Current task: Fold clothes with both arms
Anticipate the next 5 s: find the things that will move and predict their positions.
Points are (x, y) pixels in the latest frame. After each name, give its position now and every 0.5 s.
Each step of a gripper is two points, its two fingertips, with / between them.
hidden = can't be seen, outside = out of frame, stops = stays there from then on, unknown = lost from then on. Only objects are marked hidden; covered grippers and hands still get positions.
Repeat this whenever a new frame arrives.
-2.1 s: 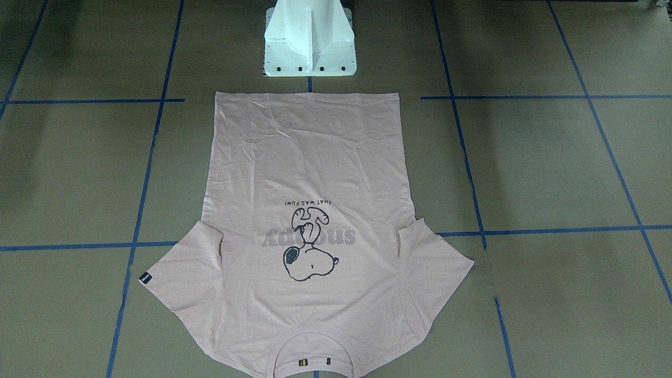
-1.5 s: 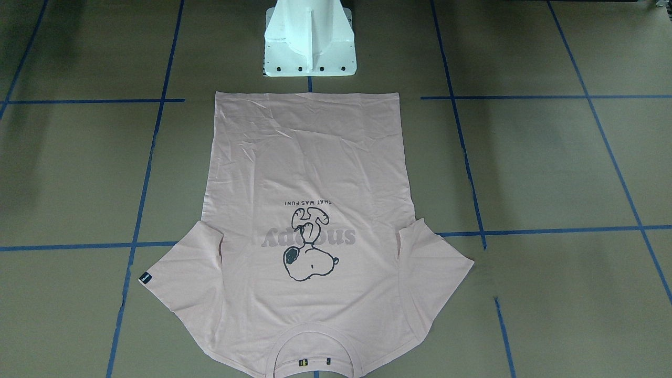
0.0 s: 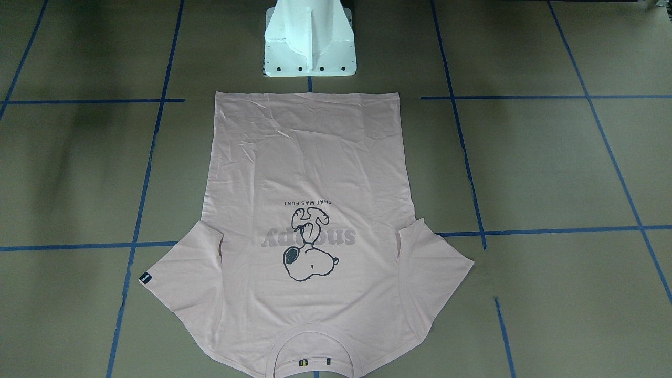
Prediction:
robot's right gripper: outside (90, 255)/(39, 264) (140, 262)/(100, 268) (160, 273)/(128, 277) (159, 278)/(130, 281) (158, 279)/(132, 282) (156, 280)/(136, 282) (149, 281)/(144, 282) (167, 285)/(166, 285) (225, 279)/(225, 278) (244, 276)/(233, 275)

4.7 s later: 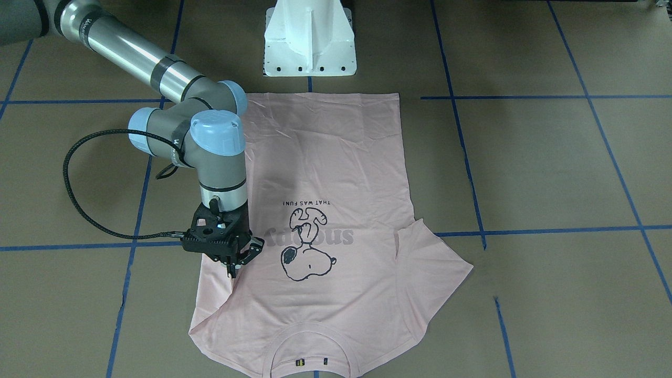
robot's left gripper: outside outside outside/(644, 183) (594, 236)/(557, 223) (512, 267)/(491, 264) (483, 269)/(464, 268) (480, 269)/(462, 268) (481, 270)/(464, 269) (478, 270)/(463, 270) (477, 270)/(463, 270) (469, 268)/(465, 268)
robot's right gripper: (234, 276)/(233, 276) (247, 277)/(228, 276) (196, 279)/(147, 284) (36, 259)/outside outside stops

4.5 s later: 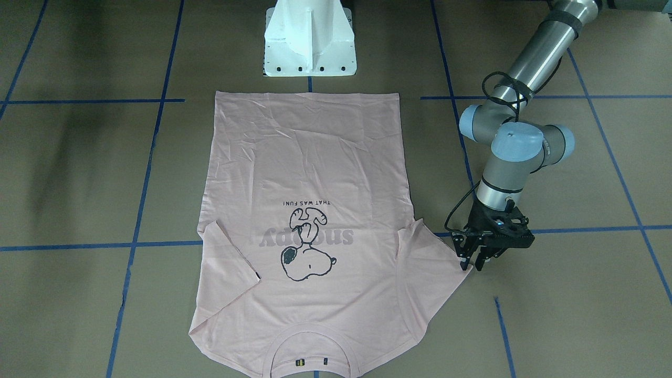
robot's left gripper: (476, 270)/(463, 269) (468, 268)/(466, 268) (456, 264)/(455, 264) (417, 260)/(416, 260) (385, 269)/(385, 269) (386, 261)/(367, 261) (406, 206)/(362, 197) (394, 144)/(355, 131) (386, 110)/(352, 105) (391, 101)/(368, 100) (397, 99)/(377, 99)
robot's right gripper: outside outside outside outside outside outside (87, 182)/(42, 194) (192, 115)/(156, 120) (219, 94)/(189, 95) (223, 91)/(193, 91) (224, 90)/(194, 91)

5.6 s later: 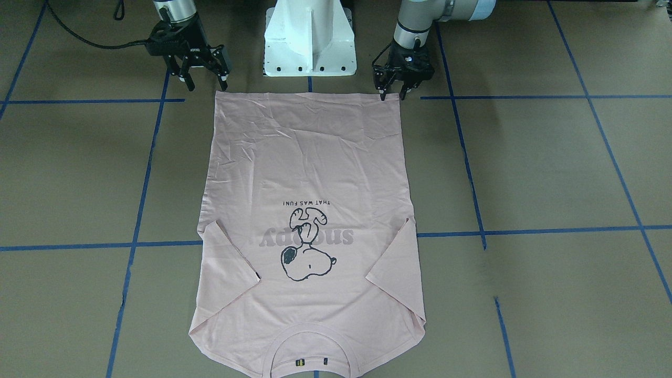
pink Snoopy T-shirt: (308, 237) (308, 237) (308, 237) (308, 237) (308, 237) (308, 237) (308, 237) (308, 237) (307, 232) (306, 214) (305, 198)
robot's left gripper: (400, 100)/(381, 101) (399, 100)/(382, 100) (397, 98)/(382, 98) (391, 98)/(387, 99) (388, 98)/(387, 98) (385, 97)/(384, 97) (382, 95)/(381, 95) (381, 95)/(381, 95) (381, 95)/(380, 95) (378, 86)/(377, 86) (380, 35)/(380, 35)
robot's right gripper: (225, 90)/(194, 91) (225, 90)/(195, 91) (225, 90)/(195, 91) (225, 90)/(195, 91) (228, 94)/(198, 94) (225, 98)/(203, 95) (231, 99)/(209, 97) (231, 99)/(214, 97) (224, 98)/(224, 98) (224, 90)/(223, 90) (207, 35)/(206, 35)

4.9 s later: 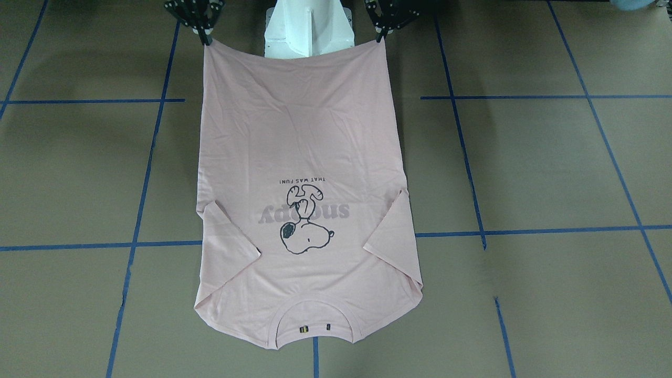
pink Snoopy T-shirt: (304, 198) (306, 198) (307, 197) (308, 215) (308, 225) (309, 228) stops
robot's left gripper: (379, 42)/(378, 41) (389, 15)/(389, 14) (404, 88)/(403, 88) (413, 174)/(412, 174) (418, 235)/(417, 235) (424, 267)/(423, 267) (443, 260)/(413, 256) (446, 215)/(408, 206) (421, 182)/(386, 174) (426, 179)/(391, 172) (420, 174)/(390, 169)
robot's right gripper: (208, 43)/(208, 43) (204, 9)/(204, 9) (209, 71)/(209, 71) (202, 176)/(201, 176) (200, 240)/(199, 239) (195, 277)/(194, 277) (214, 279)/(179, 274) (222, 264)/(177, 262) (242, 230)/(199, 234) (244, 217)/(200, 226) (239, 206)/(195, 216)

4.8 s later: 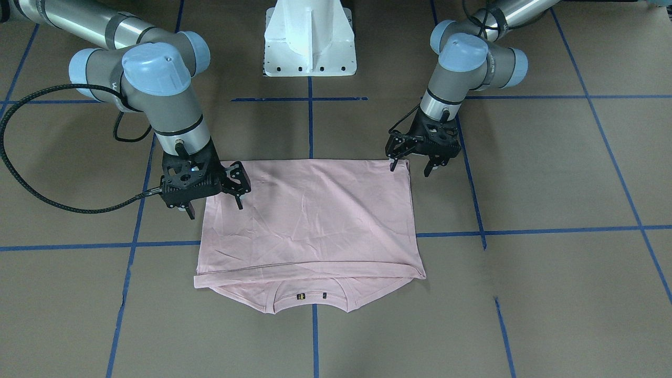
pink Snoopy T-shirt: (311, 231) (312, 230) (314, 230) (315, 229) (351, 241) (387, 269) (398, 279) stops
robot's left gripper: (424, 176)/(391, 171) (410, 173)/(394, 171) (407, 171)/(393, 169) (413, 172)/(413, 172) (470, 227)/(470, 227) (508, 322)/(508, 321) (530, 336)/(513, 333) (529, 323)/(484, 312) (528, 321)/(481, 310) stops
robot's right gripper: (240, 208)/(196, 217) (238, 206)/(193, 215) (235, 208)/(191, 217) (230, 209)/(186, 218) (230, 210)/(186, 218) (230, 210)/(186, 219) (251, 209)/(208, 215) (308, 239)/(268, 240) (320, 253)/(287, 252) (321, 253)/(297, 253) (320, 249)/(301, 249)

